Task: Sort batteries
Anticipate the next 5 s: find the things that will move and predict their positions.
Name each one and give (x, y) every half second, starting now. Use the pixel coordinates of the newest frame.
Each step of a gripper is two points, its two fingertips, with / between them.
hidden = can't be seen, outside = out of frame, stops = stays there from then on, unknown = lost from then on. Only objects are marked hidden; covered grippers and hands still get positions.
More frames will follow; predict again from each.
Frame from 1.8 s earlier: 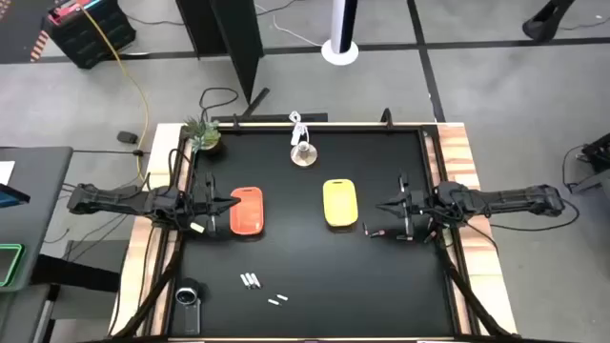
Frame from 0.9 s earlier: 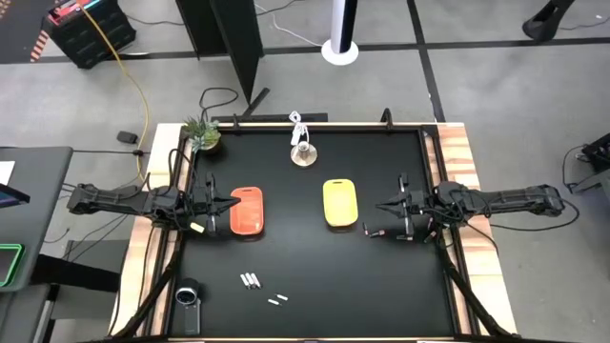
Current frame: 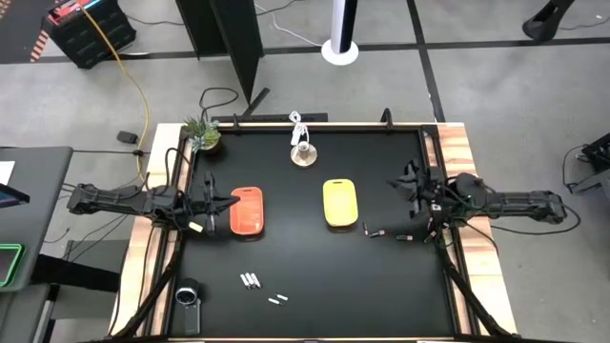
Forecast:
right gripper: (387, 181)/(387, 183) (381, 200)/(382, 203) (376, 220)/(378, 226) (373, 226)/(376, 235) (375, 228)/(378, 238) (376, 230)/(378, 237) (376, 228)/(378, 234) (370, 219)/(371, 224) (359, 206)/(360, 212) (347, 199)/(348, 205) (335, 191)/(335, 197)

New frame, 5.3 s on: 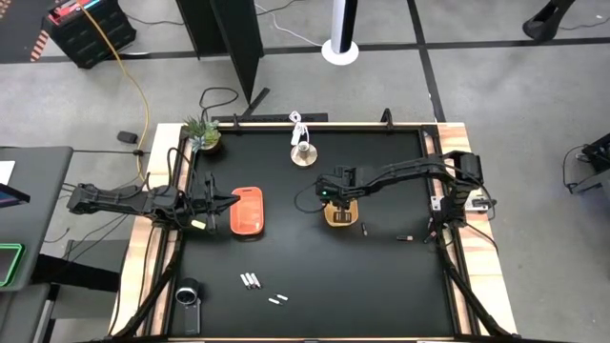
right gripper: (335, 191)/(335, 197) (335, 190)/(336, 199) (344, 190)/(345, 198) (362, 208)/(366, 216) (364, 222)/(371, 227) (360, 226)/(369, 230) stops

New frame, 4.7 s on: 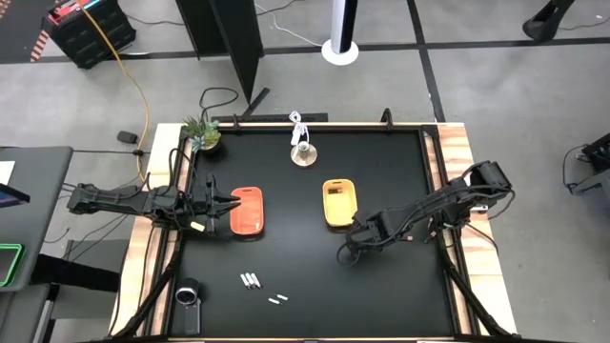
left gripper: (241, 197)/(241, 204) (241, 197)/(241, 204) (241, 197)/(241, 204) (241, 197)/(241, 204) (241, 197)/(241, 204) (241, 197)/(241, 204) (241, 197)/(241, 204) (241, 202)/(241, 208) (241, 211)/(240, 219) (246, 218)/(243, 226) (253, 232)/(248, 236)
right gripper: (361, 228)/(367, 230) (360, 225)/(365, 228) (345, 205)/(348, 209) (339, 192)/(341, 197) (335, 193)/(336, 198) (334, 192)/(335, 200) (336, 189)/(337, 197) (352, 198)/(354, 206) (383, 223)/(387, 230) (398, 233)/(402, 241) (402, 234)/(404, 242)

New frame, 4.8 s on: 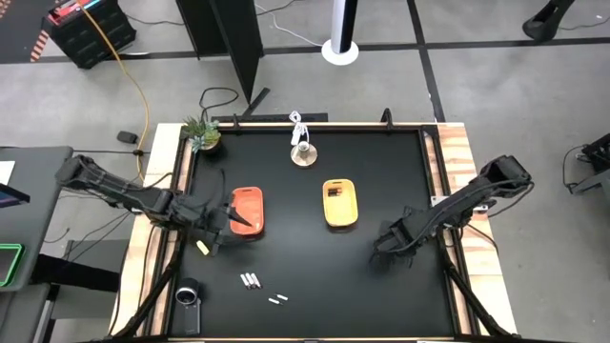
white battery: (255, 280) (255, 280) (255, 280) (255, 280) (255, 280) (255, 280) (255, 280) (255, 280) (257, 279) (265, 275) (272, 271)
left gripper: (253, 225)/(249, 229) (253, 243)/(246, 247) (253, 261)/(244, 266) (251, 270)/(241, 275) (250, 270)/(240, 275) (249, 272)/(239, 277) (248, 274)/(239, 279) (248, 276)/(238, 281) (248, 278)/(239, 282) (249, 279)/(241, 283) (247, 271)/(241, 275)
right gripper: (401, 233)/(404, 242) (402, 234)/(404, 242) (403, 235)/(404, 241) (399, 232)/(400, 238) (375, 212)/(376, 218) (357, 199)/(358, 205) (349, 197)/(350, 203) (341, 194)/(342, 200) stops

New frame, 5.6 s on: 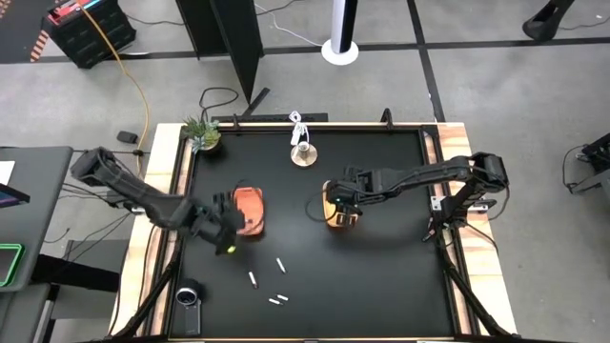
white battery: (281, 266) (290, 260) (299, 255) (306, 251) hidden hidden hidden hidden hidden hidden hidden
left gripper: (239, 226)/(235, 230) (259, 231)/(255, 236) (279, 235)/(274, 242) (298, 240)/(293, 247) (315, 242)/(308, 249) (313, 243)/(308, 247) (295, 235)/(292, 240) (282, 224)/(280, 229) (269, 216)/(267, 221) (261, 211)/(259, 217) (254, 205)/(251, 213)

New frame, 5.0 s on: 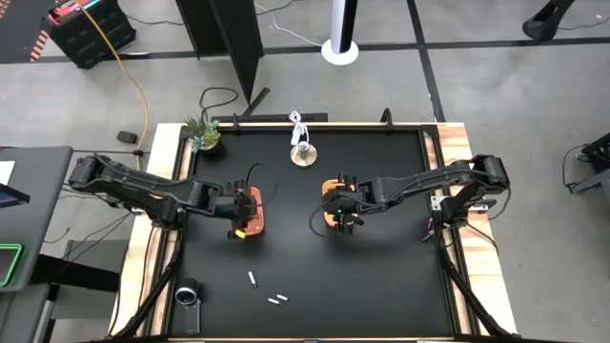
white battery: (253, 280) (253, 280) hidden hidden hidden hidden (256, 204) stops
left gripper: (254, 205)/(251, 213) (247, 248)/(240, 255) (254, 273)/(246, 278) (255, 256)/(248, 260) (253, 228)/(248, 233) (253, 206)/(250, 212) (255, 214)/(251, 223) (253, 261)/(246, 267) (266, 287)/(259, 294) (273, 294)/(267, 302) (276, 297)/(271, 305)
right gripper: (336, 197)/(337, 207) (336, 197)/(337, 207) (334, 200)/(335, 210) (326, 206)/(327, 218) (316, 213)/(317, 227) (309, 220)/(310, 236) (315, 227)/(315, 242) stops

